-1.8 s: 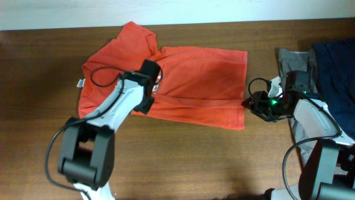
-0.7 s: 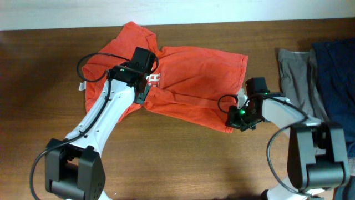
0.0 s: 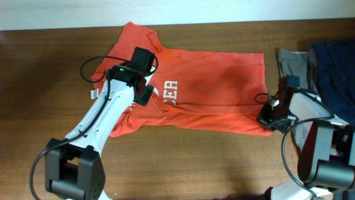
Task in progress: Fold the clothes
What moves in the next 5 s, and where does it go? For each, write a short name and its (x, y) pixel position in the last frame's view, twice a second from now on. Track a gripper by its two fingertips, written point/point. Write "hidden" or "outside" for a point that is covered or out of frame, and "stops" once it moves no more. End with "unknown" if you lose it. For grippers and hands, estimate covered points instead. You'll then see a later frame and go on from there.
robot's left gripper: (129, 90)/(142, 96) (155, 107)/(166, 115) (161, 117)/(163, 118) (139, 101)/(139, 101) (114, 78)/(114, 78) (97, 68)/(103, 70) (104, 105)/(116, 106) (108, 116)/(114, 115) (113, 114)/(113, 114) (95, 108)/(95, 108) (96, 122)/(106, 117)

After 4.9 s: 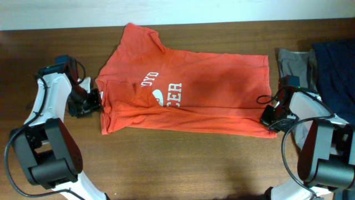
robot's left gripper: (94, 116)/(104, 112) (104, 132)/(109, 129) (89, 122)/(89, 122) (72, 112)/(85, 110) (81, 128)/(97, 123) (93, 141)/(106, 135) (91, 126)/(96, 124) (78, 120)/(79, 120) (93, 132)/(102, 127) (97, 135)/(102, 133) (94, 126)/(100, 123)

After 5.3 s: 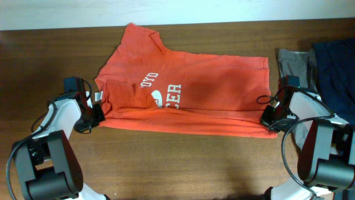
robot's left gripper: (96, 123)/(96, 123) (79, 101)/(79, 101) (59, 102)/(68, 103) (66, 110)/(82, 107) (89, 103)/(102, 99) (95, 102)/(106, 99) (95, 102)/(106, 99) (95, 103)/(106, 100) (96, 103)/(106, 101) (96, 103)/(108, 100) (116, 80)/(127, 81)
robot's right gripper: (268, 130)/(269, 130) (268, 130)/(269, 130) (268, 130)/(268, 130) (268, 130)/(268, 130) (261, 121)/(267, 125) (255, 114)/(262, 118) (256, 112)/(260, 116) (254, 111)/(259, 116) (257, 99)/(257, 99) (255, 88)/(263, 94) (253, 103)/(262, 109)

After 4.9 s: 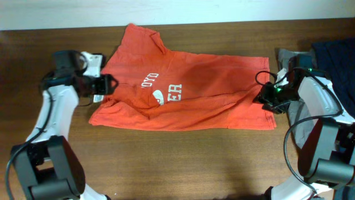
robot's left gripper: (106, 82)/(118, 83) (112, 83)/(123, 83) (108, 87)/(118, 85) (110, 86)/(115, 85) (107, 84)/(114, 82) (111, 86)/(114, 85) (108, 85)/(109, 85) (105, 81)/(107, 81) (101, 82)/(108, 80) (101, 83)/(108, 81) (107, 79)/(113, 79)
robot's right gripper: (253, 101)/(262, 107) (252, 107)/(262, 113) stops

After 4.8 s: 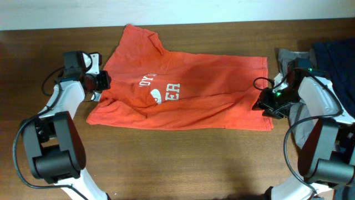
orange t-shirt: (177, 89) (177, 89) (177, 89) (177, 89) (178, 88) (179, 87) (179, 87) (179, 87) (174, 90) (175, 96) (184, 101)
robot's left gripper: (104, 80)/(110, 79) (108, 81)/(113, 80) (105, 81)/(111, 80) (110, 83)/(110, 83) (103, 68)/(103, 68) (98, 74)/(106, 73) (80, 104)/(100, 98) (91, 108)/(97, 106) (91, 127)/(91, 127) (89, 128)/(89, 128) (86, 135)/(94, 130)
robot's right gripper: (252, 109)/(262, 114) (252, 109)/(262, 114) (252, 109)/(262, 114) (252, 109)/(262, 114) (252, 109)/(262, 114) (252, 109)/(262, 114) (265, 114)/(277, 122) (260, 124)/(271, 133) (254, 126)/(261, 133) (255, 136)/(255, 136) (279, 140)/(282, 143)

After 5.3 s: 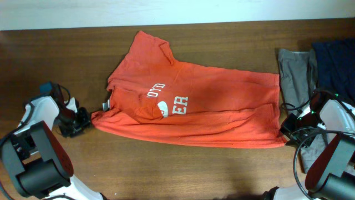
robot's left gripper: (85, 133)/(94, 127) (101, 115)/(110, 113) (114, 115)/(121, 114) (117, 107)/(123, 107) (112, 91)/(123, 90) (112, 88)/(120, 87) (115, 89)/(120, 89) (117, 88)/(117, 88) (115, 81)/(115, 81) stops

